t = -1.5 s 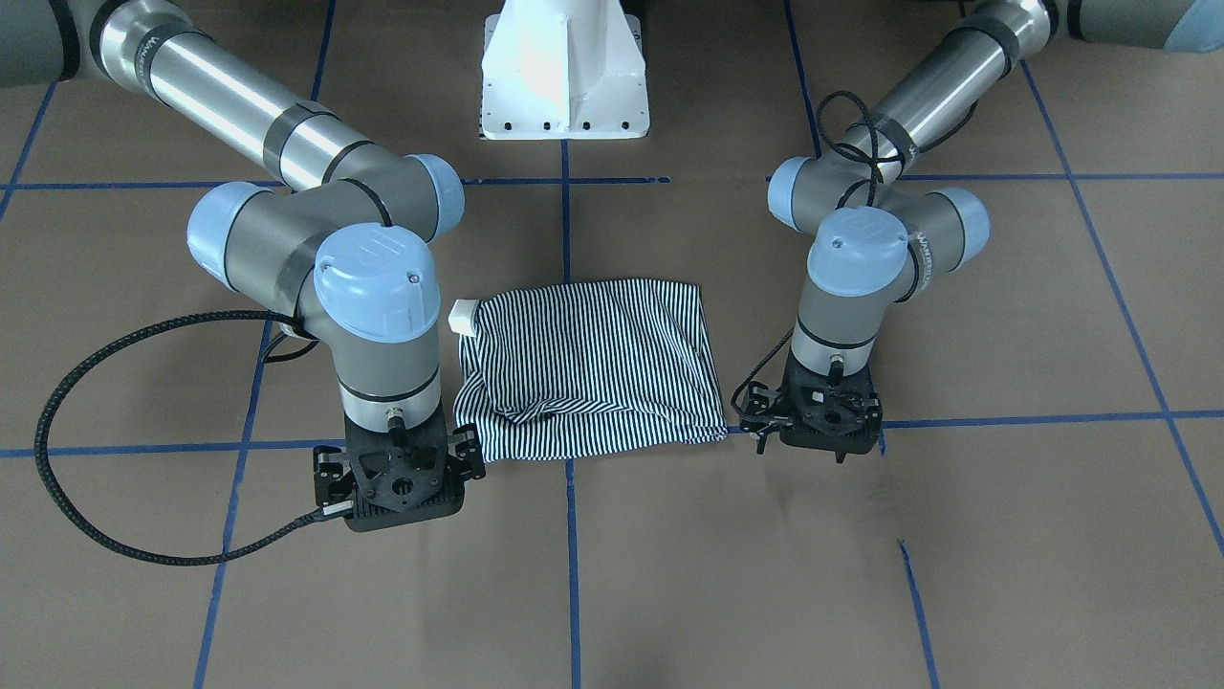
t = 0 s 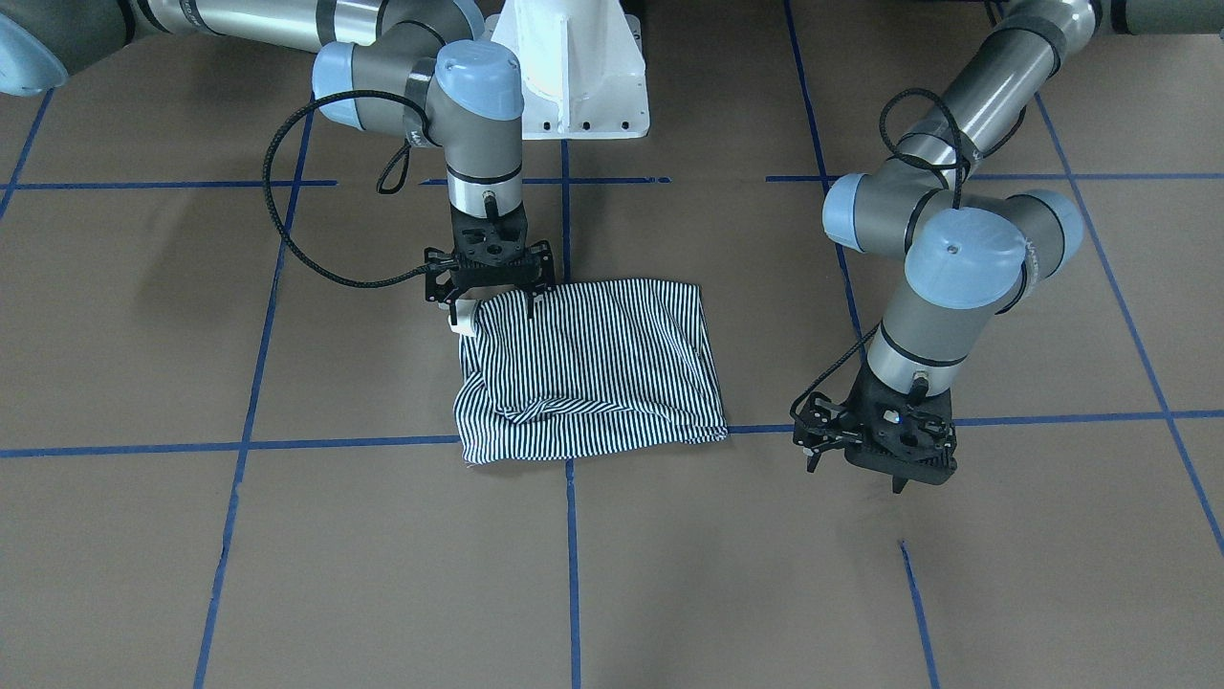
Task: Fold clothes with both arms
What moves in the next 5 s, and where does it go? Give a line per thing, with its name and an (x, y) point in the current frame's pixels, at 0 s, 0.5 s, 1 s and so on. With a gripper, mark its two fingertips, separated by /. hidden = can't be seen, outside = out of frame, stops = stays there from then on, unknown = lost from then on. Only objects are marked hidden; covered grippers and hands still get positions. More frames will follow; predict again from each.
robot's left gripper: (891, 487)/(813, 467) (890, 487)/(811, 467) (889, 487)/(811, 467) (887, 482)/(807, 460) (976, 438)/(891, 410) outside/(1188, 367) outside outside/(1219, 244) outside outside outside
robot's right gripper: (528, 315)/(459, 322) (526, 312)/(460, 317) (534, 330)/(468, 337) (507, 311)/(434, 318) (344, 350)/(253, 368) outside outside outside outside outside outside

